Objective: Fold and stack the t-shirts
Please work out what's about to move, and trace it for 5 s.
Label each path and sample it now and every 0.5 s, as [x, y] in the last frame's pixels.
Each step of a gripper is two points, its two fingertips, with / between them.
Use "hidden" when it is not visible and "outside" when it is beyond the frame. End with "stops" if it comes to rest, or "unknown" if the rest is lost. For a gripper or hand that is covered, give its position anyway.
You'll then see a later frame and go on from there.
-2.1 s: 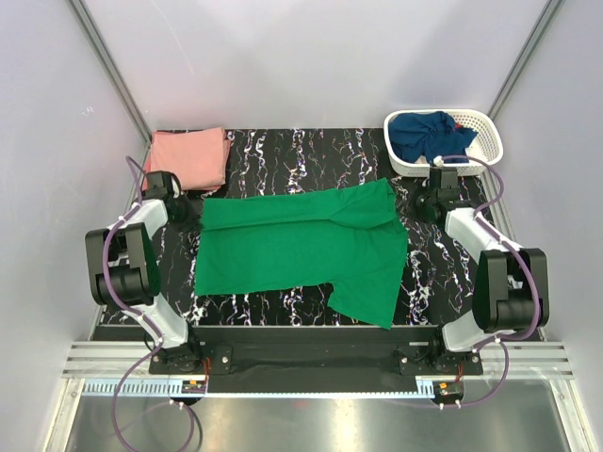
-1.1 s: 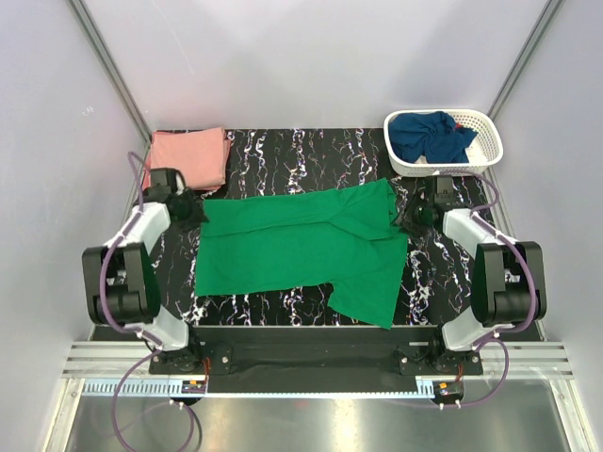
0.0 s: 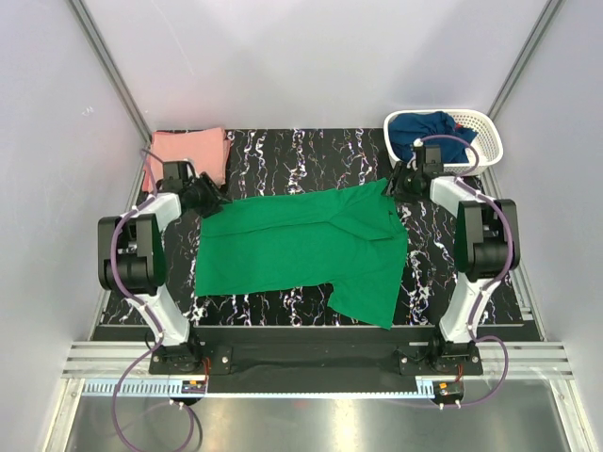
robot's left gripper: [223, 208]/[231, 200] [216, 217]/[224, 209] [212, 219]/[220, 210] [209, 219]/[216, 210] [208, 220]/[216, 211] [208, 220]/[216, 211] [208, 219]/[217, 209] [202, 199]/[212, 191] [208, 210]/[218, 202] stops
robot's right gripper: [383, 194]/[394, 199] [386, 194]/[388, 195] [397, 203]/[397, 203] [403, 215]/[403, 215] [388, 203]/[388, 203] [396, 212]/[396, 212] [398, 208]/[400, 209] [343, 225]/[344, 225] [347, 236]/[352, 233] [348, 231]/[351, 229] [350, 229]/[351, 228]

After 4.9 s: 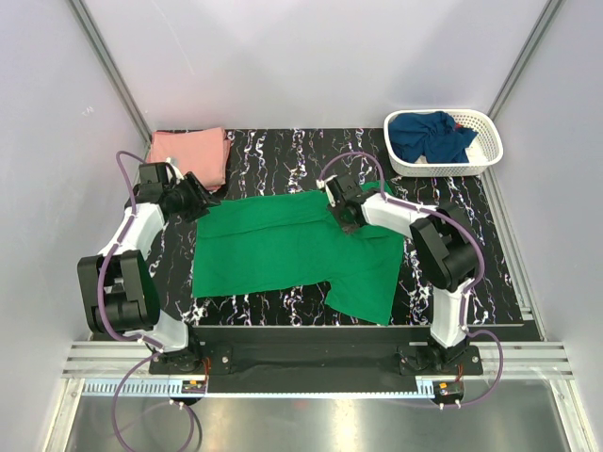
robot's right gripper: [349, 229]/[352, 227] [342, 220]/[342, 220] [348, 228]/[348, 228] [350, 215]/[354, 213] [345, 203]/[350, 201] [333, 225]/[335, 224] [339, 228]/[344, 224] [340, 223]/[344, 220] [341, 227]/[341, 227] [333, 234]/[333, 234] [340, 226]/[348, 225]

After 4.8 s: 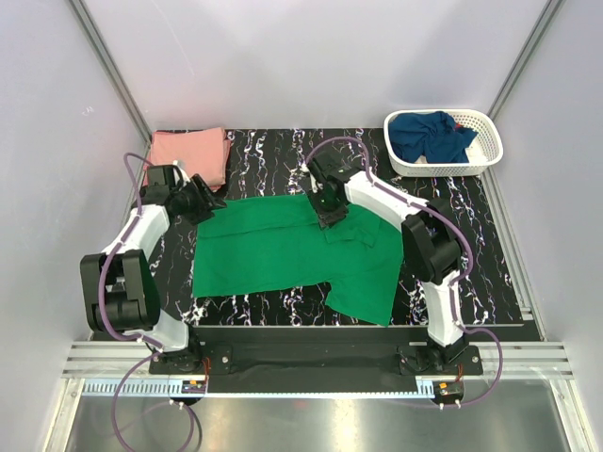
robot's left gripper: [214, 213]/[225, 204] [220, 219]/[230, 210] [218, 220]/[230, 211] [217, 221]/[229, 212] [266, 204]/[279, 199] [317, 242]/[329, 238] [326, 236]/[338, 232] [325, 242]/[336, 237] [327, 241]/[337, 236] [330, 238]/[337, 235] [332, 239]/[336, 237]
robot's right gripper: [323, 228]/[329, 226] [390, 221]/[392, 222] [396, 221]/[396, 221] [404, 228]/[404, 228] [393, 211]/[398, 215] [387, 241]/[391, 243] [377, 244]/[382, 247] stops

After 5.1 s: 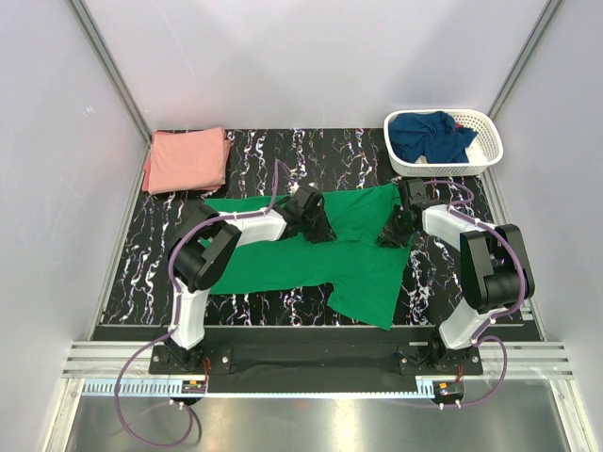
robot's right gripper: [377, 242]/[380, 244] [376, 242]/[379, 244] [377, 244]/[377, 245] [381, 242]/[381, 242] [390, 237]/[390, 237] [383, 237]/[386, 238] [381, 243]/[385, 245] stops

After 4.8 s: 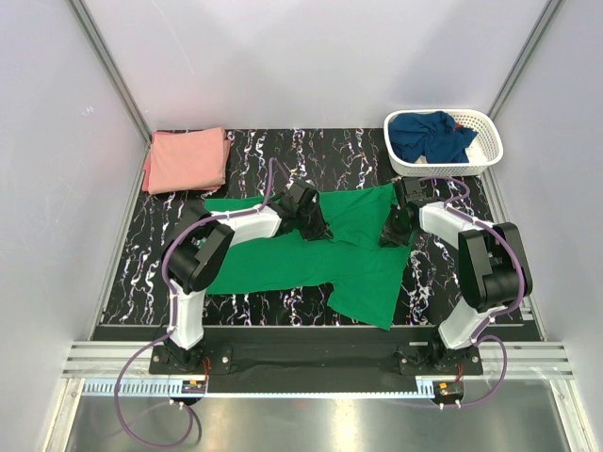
robot's left gripper: [332, 236]/[332, 236] [332, 236]/[332, 236] [331, 238]/[331, 238] [331, 238]/[331, 238] [330, 237]/[330, 237] [330, 237]/[330, 237] [328, 239]/[328, 239] [322, 243]/[326, 242] [273, 208]/[281, 204] [246, 212]/[254, 205] [239, 215]/[248, 207]
robot's right gripper: [380, 244]/[381, 244] [379, 243]/[381, 244] [377, 242]/[379, 242] [378, 242]/[378, 242] [390, 237]/[390, 237] [393, 237]/[393, 237] [393, 243]/[393, 243] [389, 248]/[393, 249] [394, 207]/[399, 210] [399, 190]/[404, 194] [393, 187]/[396, 190]

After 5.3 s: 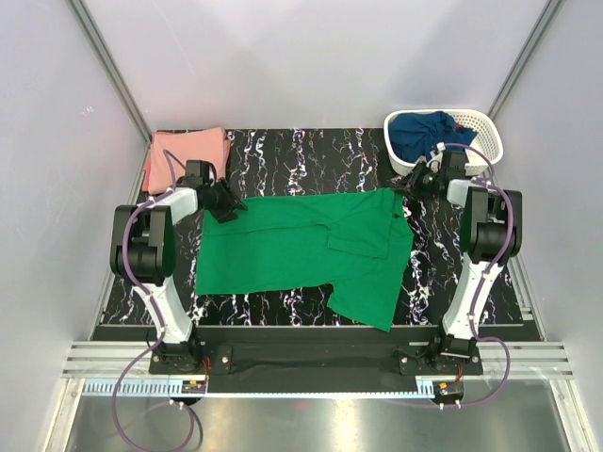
robot's left gripper: [237, 216]/[246, 208] [230, 218]/[239, 210] [230, 211]/[239, 202] [214, 208]/[225, 200] [205, 250]/[216, 240] [184, 248]/[202, 228] [193, 269]/[207, 247] [188, 280]/[200, 257] stops
robot's right gripper: [393, 188]/[394, 190] [405, 190]/[405, 190] [406, 189]/[408, 191] [411, 201]/[411, 201] [387, 216]/[388, 217] [400, 223]/[413, 234] [394, 276]/[410, 291] [387, 307]/[397, 319] [380, 320]/[388, 330] [387, 324]/[394, 336] [386, 319]/[393, 330]

